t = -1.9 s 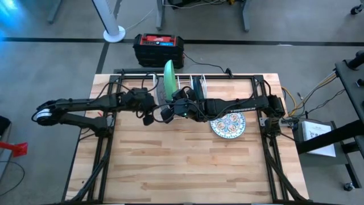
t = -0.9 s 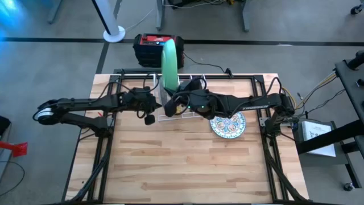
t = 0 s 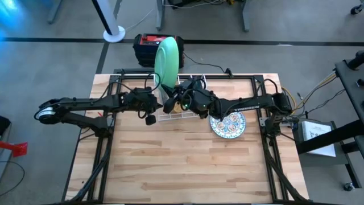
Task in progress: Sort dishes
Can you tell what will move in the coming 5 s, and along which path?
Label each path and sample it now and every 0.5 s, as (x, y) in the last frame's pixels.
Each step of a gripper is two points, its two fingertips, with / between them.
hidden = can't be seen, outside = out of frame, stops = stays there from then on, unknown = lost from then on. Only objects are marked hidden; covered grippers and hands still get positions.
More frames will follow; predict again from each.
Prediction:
green plate: (167, 65) (166, 68) (165, 72) (164, 76) (164, 81) (163, 85) (162, 89) (161, 91) stops
robot's right gripper: (163, 84)/(163, 84) (162, 86)/(162, 86) (161, 90)/(161, 90) (161, 94)/(161, 94) (161, 96)/(161, 96) (160, 100)/(160, 100) (160, 102)/(161, 101) (159, 103)/(161, 102) (158, 105)/(161, 103) (158, 107)/(164, 102) (158, 107)/(166, 102)

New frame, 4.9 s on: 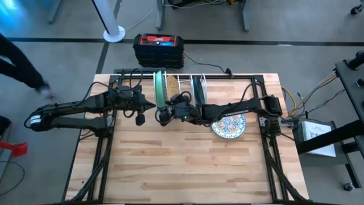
blue and white patterned plate: (227, 122) (227, 122) (227, 122) (227, 122) (227, 122) (227, 122) (228, 122) (224, 126) (218, 135) (217, 139) (217, 139)
robot's left gripper: (156, 107)/(156, 107) (156, 107)/(156, 107) (155, 107)/(155, 107) (154, 108)/(154, 108) (155, 106)/(155, 106) (157, 115)/(157, 115) (165, 120)/(165, 120) (180, 133)/(180, 133) (194, 141)/(194, 141) (199, 149)/(199, 149) (199, 150)/(199, 150)
robot's right gripper: (158, 107)/(165, 102) (163, 113)/(171, 106) (189, 129)/(198, 122) (206, 140)/(214, 132) (212, 138)/(219, 130) (214, 138)/(220, 131) (220, 136)/(222, 133) (219, 140)/(219, 139) (214, 156)/(214, 155) (219, 163)/(219, 159) (227, 153)/(228, 146)

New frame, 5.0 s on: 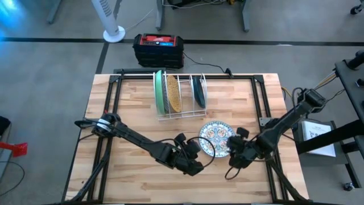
blue and white patterned plate: (217, 139) (217, 139) (217, 139) (217, 139) (216, 140) (214, 143) (213, 146) (212, 149) stops
robot's left gripper: (199, 149)/(199, 149) (203, 144)/(203, 144) (202, 142)/(202, 142) (200, 145)/(200, 145) (201, 148)/(201, 148) (202, 162)/(202, 162) (200, 151)/(200, 151) (195, 146)/(195, 146) (194, 145)/(194, 145) (199, 149)/(199, 149) (193, 148)/(194, 149)
robot's right gripper: (227, 151)/(228, 145) (228, 132)/(233, 127) (230, 132)/(236, 125) (229, 136)/(234, 130) (227, 139)/(231, 134) (226, 139)/(228, 136) (225, 141)/(226, 140) stops

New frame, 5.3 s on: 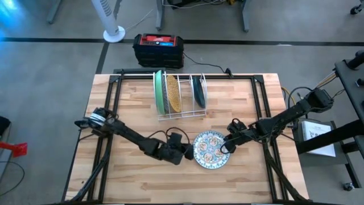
blue and white patterned plate: (211, 150) (212, 150) (212, 151) (214, 151) (214, 150) (214, 151) (213, 151) (209, 148) (204, 144) (198, 137) (193, 117)
robot's left gripper: (191, 145)/(193, 146) (191, 147)/(196, 148) (191, 147)/(196, 149) (194, 148)/(198, 149) (196, 153)/(201, 154) (201, 151)/(206, 152) (203, 146)/(206, 147) (202, 146)/(203, 146) (200, 144)/(200, 144) (190, 136)/(191, 136) (183, 117)/(184, 117)
robot's right gripper: (224, 139)/(224, 138) (224, 139)/(224, 138) (224, 138)/(224, 138) (224, 137)/(224, 137) (225, 136)/(225, 136) (224, 136)/(224, 136) (222, 137)/(222, 137) (222, 137)/(222, 136) (224, 137)/(225, 134) (227, 136)/(230, 132) (227, 136)/(230, 132)

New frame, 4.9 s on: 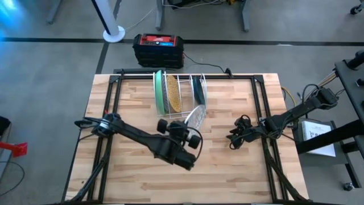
blue and white patterned plate: (194, 122) (190, 97) (186, 83) (187, 85) (189, 88) (190, 91) (191, 93) stops
white wire dish rack: (180, 96) (180, 96) (180, 96) (181, 96) (182, 96) (184, 96) (185, 96) stops
robot's left gripper: (186, 121)/(187, 121) (183, 94)/(184, 94) (180, 82)/(181, 83) (180, 85)/(181, 85) (181, 91)/(182, 91) (183, 94)/(184, 94) (189, 95)/(190, 95) (189, 97)/(191, 97) (188, 96)/(192, 97) (188, 97)/(193, 98) (190, 102)/(195, 104)

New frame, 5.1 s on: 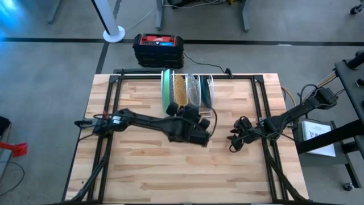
robot's left gripper: (190, 104)/(195, 106) (208, 121)/(212, 126) (227, 135)/(226, 142) (219, 125)/(218, 132) (189, 126)/(189, 131) (187, 119)/(188, 124) (164, 115)/(165, 120) (153, 115)/(153, 118) (151, 113)/(151, 116) (150, 113)/(150, 116) (148, 109)/(149, 112)
robot's right gripper: (227, 137)/(230, 132) (217, 140)/(216, 133) (211, 133)/(210, 126) (203, 120)/(204, 116) (221, 123)/(221, 120) (203, 118)/(204, 116) (208, 109)/(208, 108) (223, 110)/(223, 109) (225, 112)/(225, 112) (235, 109)/(235, 108) (246, 108)/(246, 107)

